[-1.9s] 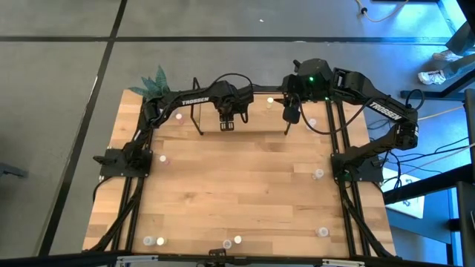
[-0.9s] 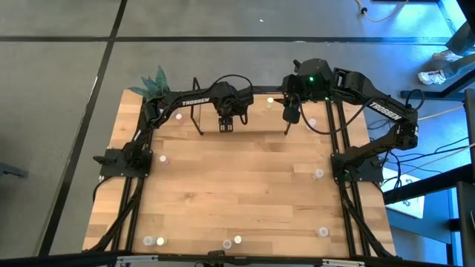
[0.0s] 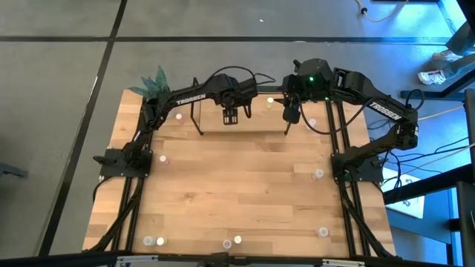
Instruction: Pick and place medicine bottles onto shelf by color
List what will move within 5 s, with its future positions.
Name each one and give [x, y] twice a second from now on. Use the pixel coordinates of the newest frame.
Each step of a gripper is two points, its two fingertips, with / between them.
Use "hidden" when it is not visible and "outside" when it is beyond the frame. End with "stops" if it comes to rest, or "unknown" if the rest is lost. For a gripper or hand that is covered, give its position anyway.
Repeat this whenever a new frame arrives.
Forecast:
robot's left gripper: [230, 100]/[230, 110] [225, 115]/[226, 123] [226, 123]/[226, 124] [230, 124]/[230, 124] [228, 122]/[228, 122] [229, 113]/[229, 113] [225, 112]/[225, 112] [225, 107]/[225, 107] [226, 107]/[226, 107] [229, 109]/[229, 109] [230, 107]/[230, 107]

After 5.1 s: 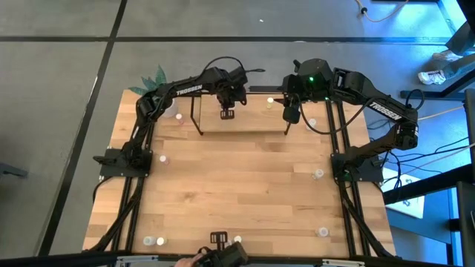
robot's left gripper: [231, 106]/[231, 106] [231, 103]/[231, 103] [229, 105]/[229, 105] [224, 104]/[224, 104] [212, 112]/[212, 112] [201, 112]/[201, 112] [201, 121]/[201, 121] stops
robot's right gripper: [274, 100]/[277, 90] [274, 100]/[277, 90] [274, 100]/[277, 90] [272, 99]/[275, 90] [283, 127]/[283, 117] [300, 145]/[302, 135] [302, 160]/[302, 151] [303, 162]/[302, 150] [318, 163]/[320, 152] [319, 178]/[322, 167] [319, 177]/[321, 166]

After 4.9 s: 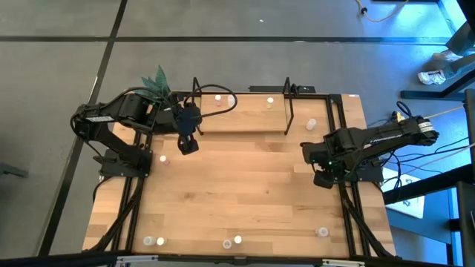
robot's right gripper: [320, 178]/[322, 168] [317, 175]/[319, 164] [318, 177]/[321, 167] [317, 179]/[320, 169] [315, 179]/[318, 170] [315, 177]/[318, 172] [308, 177]/[312, 173] [292, 164]/[296, 161] [277, 146]/[281, 142] [261, 122]/[265, 117] [253, 108]/[257, 102]

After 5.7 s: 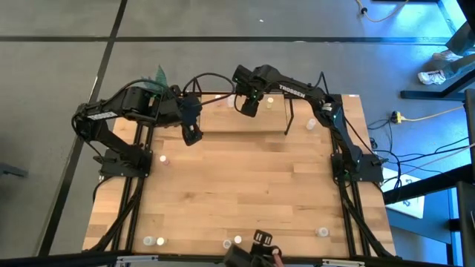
robot's left gripper: [199, 115]/[199, 115] [199, 113]/[199, 113] [199, 112]/[199, 112] [199, 112]/[199, 112] [199, 113]/[199, 113] [199, 113]/[199, 113] [194, 121]/[194, 121] [177, 143]/[177, 143] [166, 161]/[166, 161] [162, 168]/[162, 168] [161, 170]/[161, 170]
robot's right gripper: [251, 104]/[253, 98] [248, 108]/[250, 102] [249, 106]/[252, 100] [249, 108]/[252, 101] [250, 106]/[253, 96] [251, 101]/[255, 91] [248, 101]/[252, 90] [250, 113]/[252, 99] [250, 140]/[247, 126] [250, 150]/[246, 136] [250, 150]/[246, 136]

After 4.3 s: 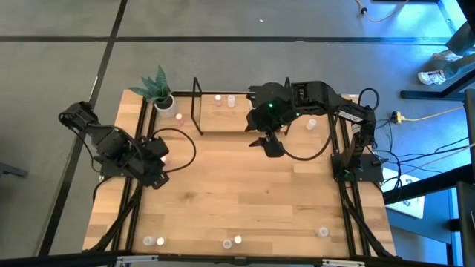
robot's left gripper: [164, 165]/[164, 165] [161, 170]/[161, 170] [162, 169]/[162, 169] [163, 165]/[164, 166] [161, 164]/[164, 168] [159, 157]/[166, 170] stops

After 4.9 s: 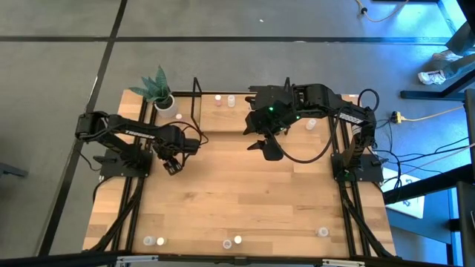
robot's left gripper: [160, 155]/[165, 164] [162, 158]/[164, 162] [161, 158]/[163, 162] [172, 156]/[175, 160] [189, 140]/[192, 144] [209, 122]/[211, 127] [209, 113]/[210, 117] [210, 112]/[211, 116] [212, 114]/[213, 118] stops
robot's right gripper: [248, 150]/[244, 135] [248, 150]/[244, 135] [248, 150]/[244, 135] [246, 149]/[242, 135] [244, 148]/[240, 133] [247, 133]/[246, 117] [250, 125]/[252, 110] stops

